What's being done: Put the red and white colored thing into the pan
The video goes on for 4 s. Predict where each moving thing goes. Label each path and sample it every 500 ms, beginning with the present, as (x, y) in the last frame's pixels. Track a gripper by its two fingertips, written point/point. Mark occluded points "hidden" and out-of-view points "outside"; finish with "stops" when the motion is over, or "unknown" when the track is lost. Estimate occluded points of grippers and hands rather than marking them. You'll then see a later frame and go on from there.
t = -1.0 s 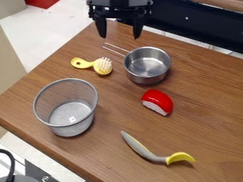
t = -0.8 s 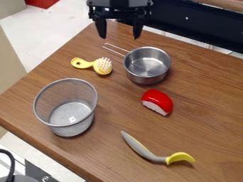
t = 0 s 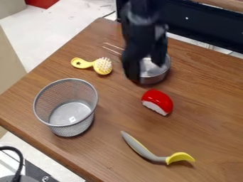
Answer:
red and white toy sushi: (157, 102) (157, 102) (157, 102) (157, 103) (157, 91) (148, 52) (146, 48) (146, 55) (147, 63)
black robot gripper: (135, 82)/(160, 66) (148, 96)/(165, 77) (152, 108)/(166, 87) (155, 114)/(166, 98) (156, 103)/(166, 88) (146, 65)/(156, 51) (144, 59)/(154, 46) (145, 66)/(156, 53) (146, 72)/(157, 59)

